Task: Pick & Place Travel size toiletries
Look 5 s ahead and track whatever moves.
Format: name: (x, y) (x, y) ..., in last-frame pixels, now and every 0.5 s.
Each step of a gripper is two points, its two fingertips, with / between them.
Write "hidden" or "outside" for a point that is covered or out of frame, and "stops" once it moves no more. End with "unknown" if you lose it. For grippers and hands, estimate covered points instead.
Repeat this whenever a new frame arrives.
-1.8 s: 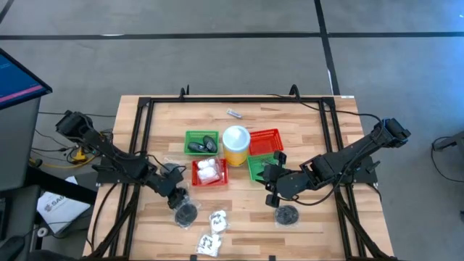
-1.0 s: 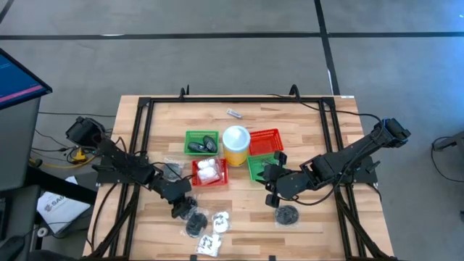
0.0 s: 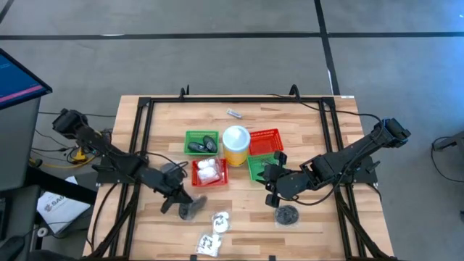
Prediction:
black round item in clear wrapper: (196, 205) (198, 199) (208, 199) (230, 207) (233, 207) (232, 205) (231, 203) (231, 202) (238, 192) (243, 184) (249, 176)
robot's left gripper: (193, 202)/(193, 202) (196, 196)/(196, 196) (207, 201)/(207, 201) (225, 205)/(225, 205) (230, 203)/(230, 203) (230, 202)/(230, 202) (230, 202)/(230, 202) (230, 201)/(230, 201) (232, 199)/(232, 199) (233, 193)/(232, 196) (230, 191)/(229, 194)
robot's right gripper: (256, 180)/(257, 176) (255, 180)/(256, 176) (248, 183)/(249, 179) (247, 189)/(247, 185) (247, 193)/(246, 188) (241, 197)/(239, 190) (238, 200)/(236, 188) (236, 199)/(235, 192) (236, 197)/(236, 195) (240, 194)/(239, 194) (252, 179)/(253, 178)

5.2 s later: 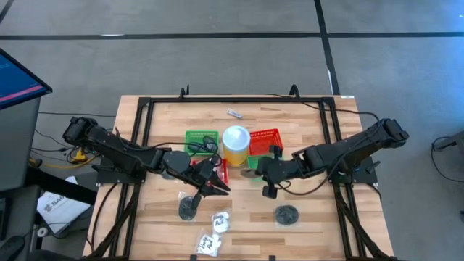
black round item in clear wrapper: (251, 173) (257, 157) (264, 141) (270, 136) (273, 136) (273, 137) (273, 139) (272, 140) stops
robot's left gripper: (230, 191)/(229, 194) (230, 191)/(229, 194) (230, 191)/(229, 194) (229, 193)/(228, 196) (229, 194)/(228, 197) (229, 194)/(228, 197) (229, 194)/(228, 197) (229, 194)/(228, 197) (229, 194)/(228, 197) (228, 195)/(227, 198) (221, 208)/(219, 212)
robot's right gripper: (256, 172)/(256, 171) (263, 154)/(263, 153) (267, 140)/(268, 139) (271, 135)/(272, 135) (277, 136)/(277, 136) (275, 137)/(276, 136) (275, 138)/(277, 137) (275, 139)/(277, 137) (276, 135)/(278, 134) (273, 142)/(275, 140) (267, 174)/(267, 171)

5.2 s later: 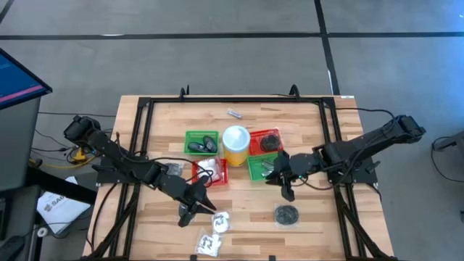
black round item in clear wrapper: (188, 209) (188, 209) hidden (188, 209) (188, 208) (188, 208) (189, 209) (190, 210) (192, 211) (195, 213) (206, 211)
robot's left gripper: (216, 210)/(215, 213) (213, 214)/(212, 217) (205, 224)/(205, 227) (180, 220)/(181, 221) (174, 215)/(175, 217) (173, 215)/(175, 217) (175, 215)/(177, 217) (177, 214)/(177, 214) (183, 220)/(183, 220) (193, 222)/(193, 222) (203, 219)/(203, 219)
robot's right gripper: (265, 183)/(265, 180) (261, 193)/(261, 190) (261, 198)/(261, 194) stops

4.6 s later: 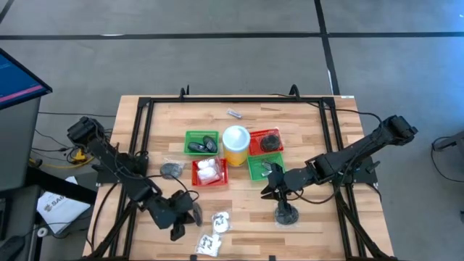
black round item in clear wrapper: (196, 214) (209, 211) (219, 217) (222, 221) stops
robot's left gripper: (195, 221)/(195, 221) (205, 218)/(205, 218) (212, 223)/(212, 223) (213, 231)/(213, 231) (215, 229)/(215, 229) (213, 232)/(213, 232) (213, 231)/(213, 231) (213, 231)/(213, 231) (213, 231)/(213, 231) (214, 230)/(214, 230) (218, 219)/(218, 219)
robot's right gripper: (261, 198)/(261, 195) (259, 199)/(259, 195) (253, 193)/(252, 190) (248, 189)/(248, 186) (237, 204)/(236, 201) (233, 214)/(226, 202) (234, 216)/(226, 204) (229, 219)/(221, 207) (230, 223)/(223, 215) (228, 220)/(226, 218) (229, 219)/(228, 218)

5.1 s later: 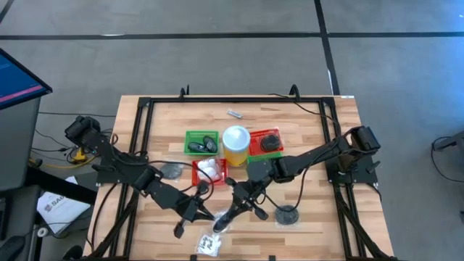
black round item in clear wrapper: (223, 222) (231, 218) (244, 198) (257, 176) (263, 158) (268, 144) (269, 139) (269, 140) (269, 140) (269, 142) (265, 144)
robot's right gripper: (230, 219)/(229, 218) (237, 212)/(236, 211) (249, 196)/(249, 195) (260, 176)/(260, 174) (268, 157)/(268, 156) (270, 143)/(271, 142) (274, 134)/(274, 134) (269, 141)/(270, 140) (270, 139)/(270, 139) (270, 142)/(272, 141) (270, 141)/(273, 137)

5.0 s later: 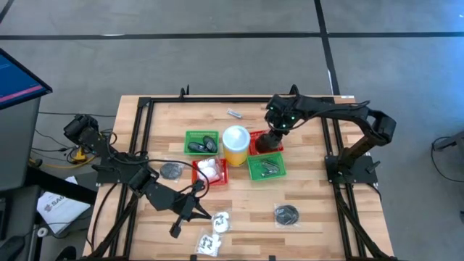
robot's left gripper: (211, 217)/(211, 217) (211, 206)/(211, 206) (201, 187)/(201, 188) (191, 179)/(192, 183) (183, 168)/(185, 172) (179, 163)/(181, 167) stops
robot's right gripper: (270, 141)/(273, 137) (271, 137)/(274, 134) (271, 141)/(274, 138) (271, 144)/(273, 141) (268, 148)/(270, 144) (267, 152)/(269, 148) stops

